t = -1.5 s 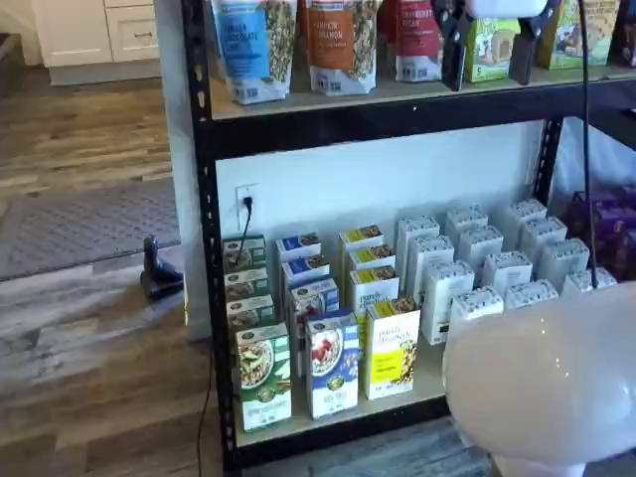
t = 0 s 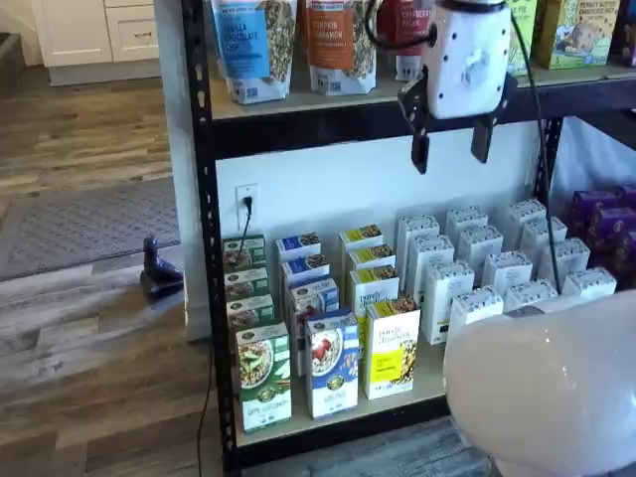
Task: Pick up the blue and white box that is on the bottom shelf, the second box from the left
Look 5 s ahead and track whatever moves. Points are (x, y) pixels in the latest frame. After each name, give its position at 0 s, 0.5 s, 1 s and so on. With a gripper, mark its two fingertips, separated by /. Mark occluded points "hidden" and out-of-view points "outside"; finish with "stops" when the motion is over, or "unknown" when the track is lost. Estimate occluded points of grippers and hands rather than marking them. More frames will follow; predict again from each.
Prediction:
white gripper with black fingers: (421, 173)/(482, 162) (399, 211)/(455, 201) (383, 240)/(436, 230) (375, 260)/(427, 251) (369, 279)/(419, 270) (364, 301)/(411, 292) (354, 315)/(400, 306) (343, 325)/(387, 315) (339, 327)/(382, 318) (335, 330)/(377, 320) (333, 331)/(374, 322)

